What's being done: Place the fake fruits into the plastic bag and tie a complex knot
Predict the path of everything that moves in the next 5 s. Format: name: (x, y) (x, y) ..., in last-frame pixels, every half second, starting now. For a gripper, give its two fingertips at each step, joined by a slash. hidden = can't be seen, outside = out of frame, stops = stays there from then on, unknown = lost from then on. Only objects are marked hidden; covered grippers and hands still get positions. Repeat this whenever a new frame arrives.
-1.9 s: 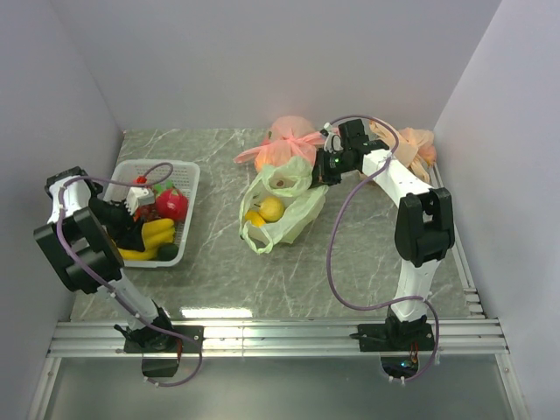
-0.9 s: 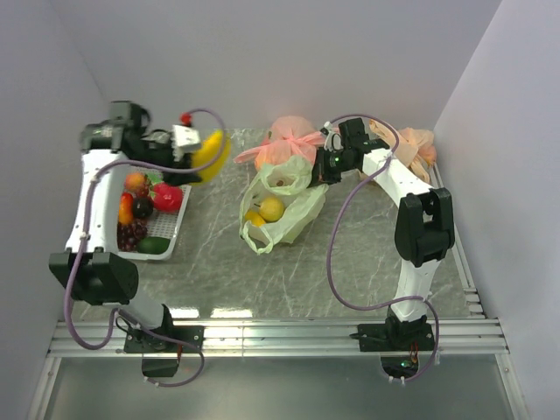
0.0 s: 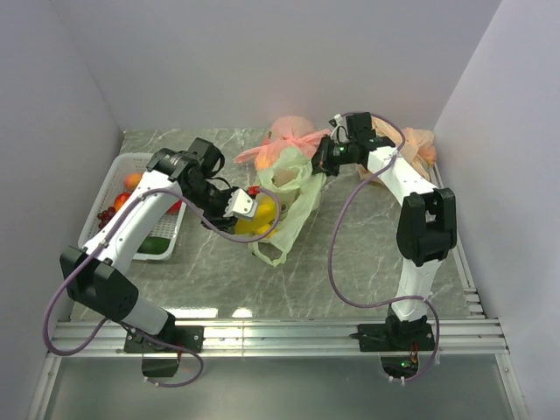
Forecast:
yellow banana bunch: (253, 215) (267, 182) (258, 185) (270, 185) (288, 192) (294, 195) stops
dark round fruit: hidden (140, 207) (142, 207) (142, 207) (142, 207) (142, 207) (142, 207) (142, 207) (142, 207) (142, 207) (200, 161)
oblong golden fruit: (265, 230) (261, 225) (257, 220) (257, 215) hidden hidden hidden hidden hidden hidden hidden
robot's left gripper: (238, 220)/(234, 232) (270, 184)/(271, 194) (268, 184)/(275, 187) (283, 177)/(293, 177) (279, 182)/(304, 184) (208, 139)/(229, 144) (150, 187)/(176, 177) (126, 196)/(153, 189) (128, 207)/(152, 205) (133, 211)/(153, 209) (175, 150)/(192, 156)
robot's right gripper: (301, 174)/(301, 174) (298, 178)/(298, 178) (300, 178)/(300, 178) (296, 178)/(296, 178) (301, 179)/(301, 179) (309, 179)/(309, 179) (311, 181)/(311, 181) stops

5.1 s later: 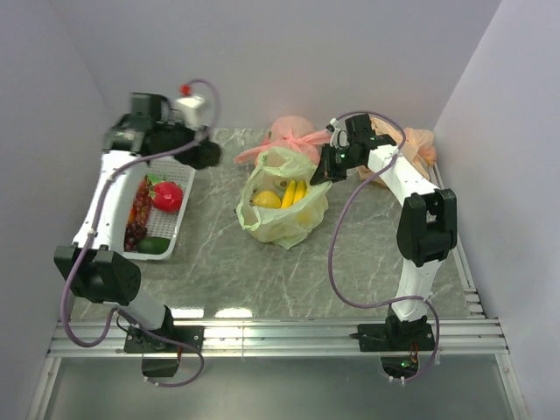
dark round fruit: (209, 154) (251, 180) (273, 199) (287, 199) (286, 201) (287, 199) (287, 199) (287, 199) (287, 199) (287, 199) hidden
light red grape bunch: (142, 203) (142, 203) (142, 203) (142, 203) (142, 203) (142, 202) (139, 178) (136, 155) (180, 141) (264, 170) (283, 195)
robot's left gripper: (200, 153)/(215, 161) (269, 184)/(281, 201) (180, 160)/(204, 167) (113, 208)/(133, 203) (130, 186)/(140, 185) (137, 187)/(152, 188) (147, 192)/(150, 192) (132, 160)/(133, 160) (181, 123)/(182, 123) (262, 165)/(262, 166) (284, 186)/(287, 196)

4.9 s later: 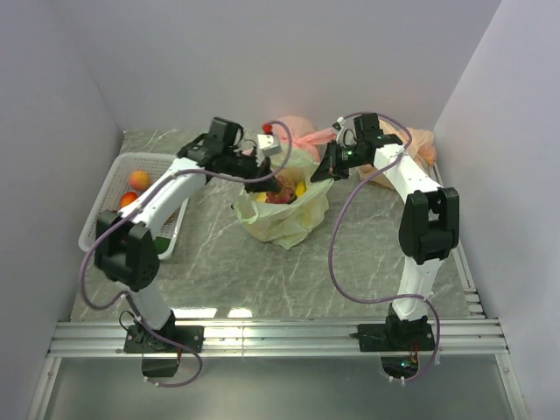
light red grape bunch: (281, 193) (290, 200) (290, 200) (290, 200) (290, 200) (290, 200) (290, 200) (291, 206) (290, 208) stops
orange-pink peach: (139, 180) hidden hidden (139, 180) (145, 176) (167, 144) (261, 190) (292, 178) (262, 199) (252, 207) (253, 208)
robot's left gripper: (279, 188)/(279, 189) (246, 150)/(259, 169) (134, 155)/(161, 153) (123, 175)/(148, 173) (134, 181)/(151, 179) (155, 146)/(172, 146) (261, 180)/(268, 192) (288, 176)/(296, 188) (264, 149)/(277, 172) (255, 137)/(266, 165) (277, 156)/(279, 184)
robot's right gripper: (311, 180)/(311, 180) (314, 182)/(314, 182) (315, 183)/(315, 183) (315, 184)/(315, 184) (316, 183)/(316, 183) (316, 183)/(316, 183) (313, 179)/(313, 179) (313, 189)/(313, 189) stops

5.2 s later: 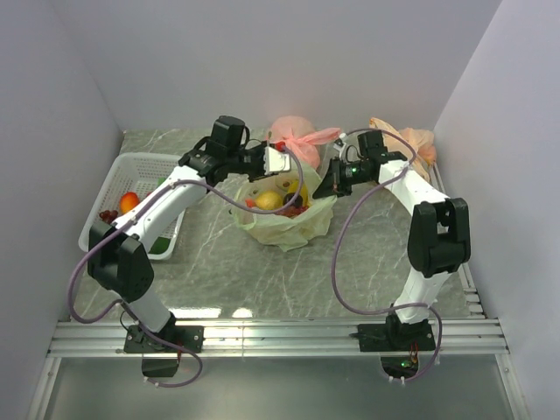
light green plastic bag: (283, 205) (285, 212) (287, 216) (288, 218) (287, 216) (287, 210) (289, 207) (287, 207) (285, 208) stops
yellow banana bunch: (297, 195) (295, 203) (295, 207) (294, 207) (294, 207) (294, 206) (295, 202) (299, 201) (303, 200) (300, 202) hidden
light red grape bunch: (292, 212) (288, 220) (285, 224) (284, 225) (287, 224) (286, 222) (281, 217) hidden hidden hidden hidden
orange-pink peach: (253, 208) (258, 234) (264, 248) (269, 255) (269, 254) (265, 247) (258, 240) (258, 237) (258, 234) (260, 239) (263, 246)
round yellow fruit: (269, 202) (267, 205) (268, 207) (269, 207) (268, 207) (269, 205) (275, 200) (277, 198) (279, 196) (277, 200) hidden
oblong golden fruit: hidden (256, 228) (258, 231) (261, 235) (260, 234) (259, 229) (260, 220) (260, 214) (260, 207) (260, 204) hidden
robot's left gripper: (281, 162)/(282, 171) (289, 147)/(289, 147) (303, 154)/(303, 154) (309, 148)/(308, 149) (310, 139)/(310, 141) (261, 102)/(268, 121) (223, 206)/(224, 235) (216, 231)/(222, 253) (224, 238)/(226, 243) (213, 159)/(213, 159) (196, 182)/(199, 186)
robot's right gripper: (313, 197)/(313, 197) (304, 209)/(314, 207) (325, 175)/(338, 156) (297, 166)/(303, 144) (279, 156)/(281, 150) (289, 156)/(289, 156) (308, 152)/(308, 152) (317, 161)/(317, 161) (318, 166)/(318, 166) (334, 155)/(334, 155) (331, 173)/(331, 173)

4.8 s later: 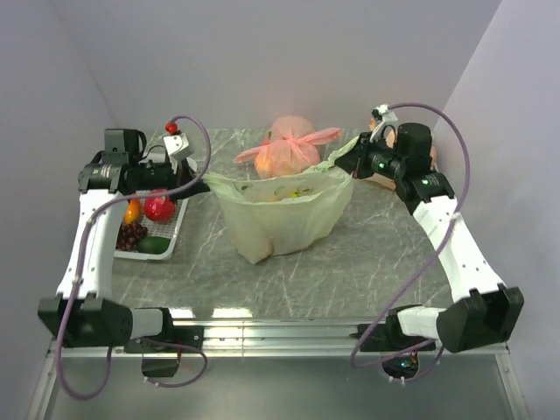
light green plastic bag: (282, 207) (282, 207) (284, 206) (285, 204) (291, 201) (291, 200) (291, 197) (291, 194) (287, 192) stops
orange-pink peach: (262, 248) (264, 245) (264, 244) (262, 242) (257, 230) stops
robot's left gripper: (210, 186)/(210, 186) (189, 133)/(205, 159) (287, 158)/(292, 191) (287, 156)/(296, 183) (295, 184)/(295, 184) (293, 184)/(293, 184) (294, 179)/(294, 179) (293, 186)/(293, 186) (291, 151)/(298, 169) (312, 119)/(327, 141) (320, 125)/(337, 144)
robot's right gripper: (336, 161)/(336, 161) (332, 167)/(332, 167) (332, 166)/(332, 166) (332, 165)/(332, 165) (326, 159)/(342, 156) (329, 163)/(345, 157) (342, 152)/(361, 140) (339, 178)/(358, 167) (334, 167)/(334, 167) (322, 168)/(322, 168) (322, 168)/(322, 168)

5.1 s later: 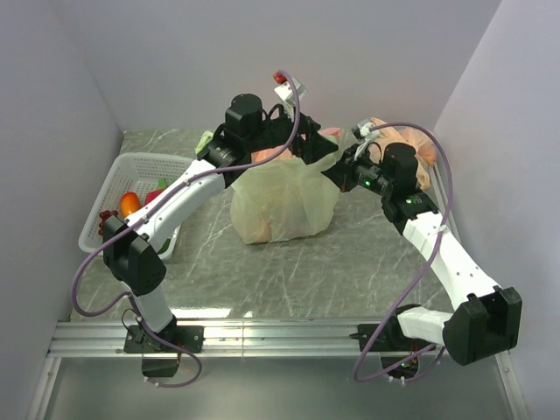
light green plastic bag: (283, 192) (283, 192) (282, 192) (281, 194) (281, 195) (281, 195) (281, 196) (282, 197) (284, 204) (288, 213) (290, 218)
robot's left gripper: (320, 127)/(337, 145) (324, 127)/(336, 139) (326, 135)/(326, 135) (318, 135)/(318, 135) (319, 137)/(319, 137) (317, 137)/(317, 137) (319, 137)/(319, 137) (321, 132)/(321, 132) (306, 127)/(310, 139) (283, 175)/(286, 193) (284, 222)/(284, 222)
robot's right gripper: (321, 169)/(321, 169) (318, 167)/(318, 167) (313, 170)/(321, 165) (319, 161)/(333, 140) (304, 160)/(311, 137) (322, 163)/(332, 136) (294, 150)/(301, 133) (287, 155)/(290, 150) (290, 170)/(290, 170) (296, 181)/(296, 181) (304, 200)/(304, 200)

